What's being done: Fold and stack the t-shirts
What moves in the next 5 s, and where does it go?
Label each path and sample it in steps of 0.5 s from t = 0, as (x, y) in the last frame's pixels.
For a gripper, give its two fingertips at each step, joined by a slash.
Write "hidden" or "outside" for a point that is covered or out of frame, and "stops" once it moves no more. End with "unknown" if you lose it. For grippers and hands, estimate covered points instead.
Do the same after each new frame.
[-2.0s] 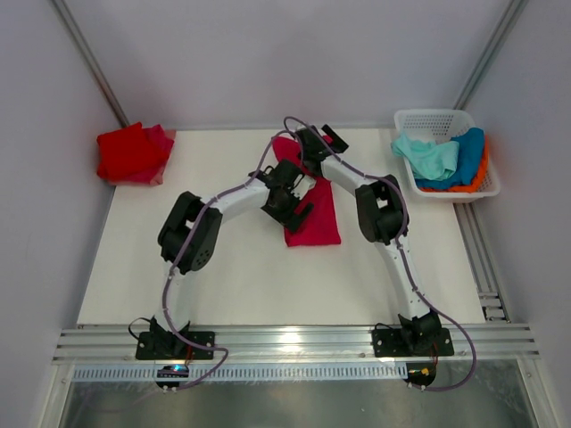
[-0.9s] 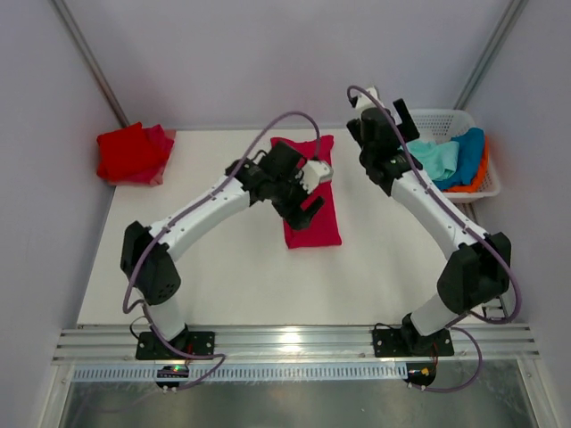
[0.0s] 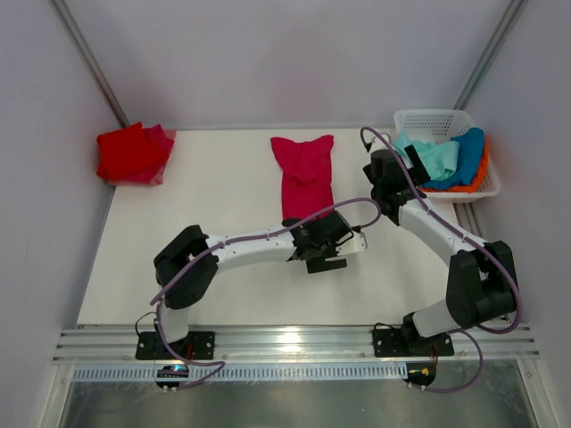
crimson t-shirt: (308, 190) (308, 190) (308, 192) (308, 200) (309, 211) (316, 230) (317, 228) (319, 217) (316, 202) (310, 185) (302, 173)
robot's left gripper: (312, 233)/(318, 262) (312, 238)/(317, 262) (313, 232)/(317, 248) (310, 236)/(310, 237) (315, 259)/(315, 260) (325, 251)/(325, 252) (318, 220)/(318, 221) (317, 191)/(317, 192) (312, 186)/(312, 186) (299, 164)/(300, 165) (287, 146)/(289, 151)
robot's right gripper: (396, 181)/(424, 169) (396, 179)/(425, 167) (397, 179)/(426, 168) (396, 179)/(425, 168) (395, 180)/(424, 169) (399, 175)/(430, 165) (422, 163)/(457, 158) (420, 167)/(453, 160) (413, 173)/(444, 165) (406, 181)/(437, 171) (402, 187)/(432, 177)

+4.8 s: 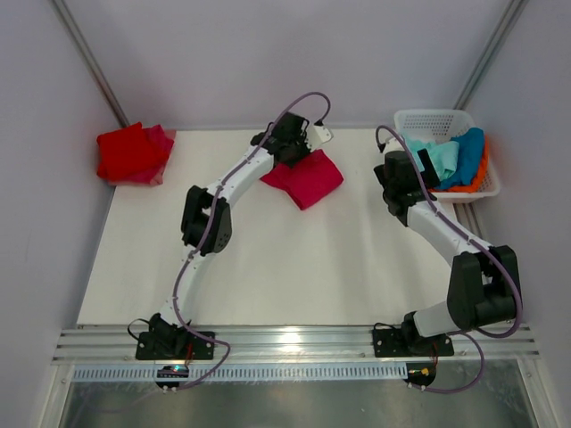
crimson t-shirt: (306, 177) (299, 169) (295, 165) stops
robot's left gripper: (296, 157)/(297, 157) (269, 140)/(280, 153) (238, 131)/(253, 144) (226, 124)/(249, 131) (230, 155)/(243, 153) (232, 165)/(244, 163) (233, 177)/(245, 174) (234, 183)/(246, 179) (234, 183)/(246, 180) (234, 183)/(247, 180) (239, 184)/(251, 182)
robot's right gripper: (404, 184)/(434, 174) (401, 189)/(431, 178) (375, 168)/(405, 155) (306, 152)/(321, 137) (293, 168)/(293, 170) (292, 168)/(290, 178) (292, 170)/(290, 180) (292, 173)/(291, 185) (291, 162)/(289, 172) (290, 167)/(289, 178) (294, 164)/(292, 175)

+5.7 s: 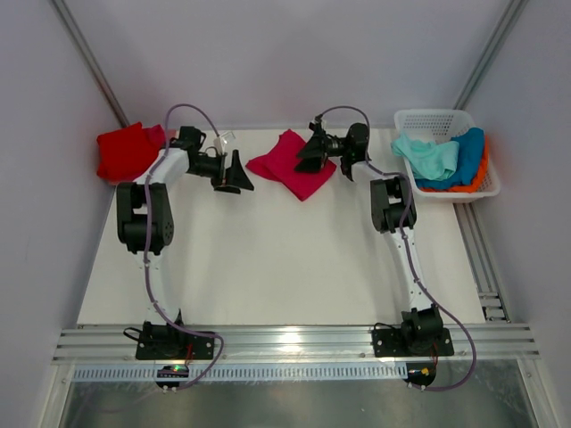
robot's left gripper: (241, 192)/(254, 188) (233, 181)/(253, 181) (221, 152)/(247, 158) (205, 170)/(229, 163) (216, 175)/(237, 165) (222, 191)/(241, 179) (231, 199)/(250, 187) stops
robot's right gripper: (295, 158)/(293, 170) (304, 119)/(297, 115) (342, 49)/(357, 42) (380, 149)/(407, 140) (363, 137)/(389, 122) (351, 154)/(374, 139) (346, 145)/(368, 131) (345, 144)/(365, 130) (333, 149)/(352, 132) stops

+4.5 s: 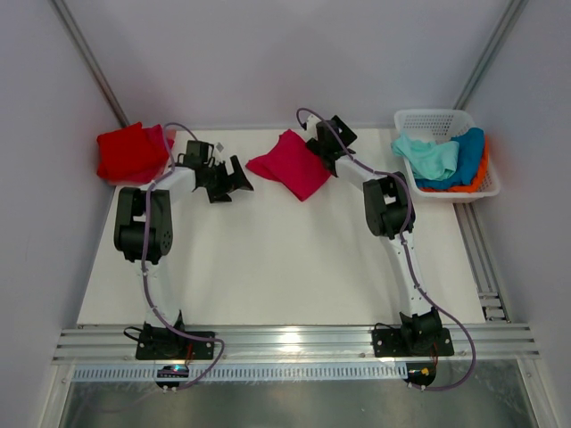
crimson t-shirt: (294, 165) (294, 165) (291, 168) (287, 170) (282, 172) (278, 174) (278, 174) (281, 174) (288, 176) (276, 176) (233, 173)
robot's left gripper: (232, 199)/(253, 189) (232, 197)/(253, 187) (234, 194)/(254, 183) (232, 189)/(251, 177) (233, 188)/(252, 176) (237, 185)/(255, 172) (243, 178)/(260, 166) (262, 175)/(279, 165) (276, 174)/(287, 169) (281, 176)/(282, 176) (225, 172)/(225, 172)
robot's right gripper: (330, 149)/(348, 132) (331, 150)/(349, 133) (330, 156)/(348, 138) (316, 165)/(332, 145) (306, 171)/(322, 151) (315, 170)/(331, 149) (332, 150)/(348, 130) (333, 163)/(347, 142) (331, 165)/(343, 144) (332, 165)/(344, 144) (346, 147)/(362, 126)

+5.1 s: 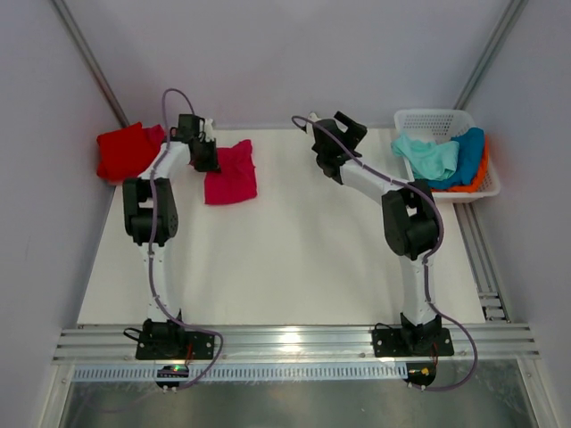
crimson t-shirt: (228, 172) (205, 160) (181, 148) (150, 138) (141, 137) (135, 143) (128, 143) (121, 143) stops
robot's left gripper: (220, 171)/(220, 171) (199, 168)/(200, 169) (176, 137)/(177, 137) (145, 126)/(146, 126) (133, 127)/(134, 127) (121, 138)/(122, 138) (113, 141)/(114, 141) (104, 135)/(105, 135) (92, 138)/(114, 142) (94, 134)/(122, 138) (105, 99)/(137, 102)
robot's right gripper: (347, 148)/(363, 127) (359, 173)/(378, 151) (361, 182)/(381, 162) (361, 185)/(381, 165) (361, 185)/(381, 165) (362, 183)/(382, 162) (362, 183)/(383, 163) (363, 184)/(383, 164) stops

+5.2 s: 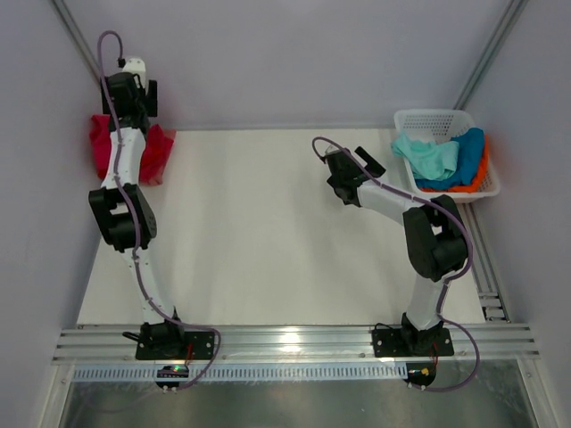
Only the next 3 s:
robot's left gripper: (111, 102)/(144, 103) (118, 140)/(138, 127) (129, 130)/(141, 118) (156, 111)/(181, 106) (200, 121)/(231, 131) (204, 176)/(231, 187) (205, 190)/(232, 199)
robot's right gripper: (361, 189)/(381, 169) (364, 196)/(382, 175) (365, 195)/(383, 174) (355, 180)/(380, 164) (388, 167)/(419, 165) (400, 181)/(431, 186) (387, 188)/(417, 189)

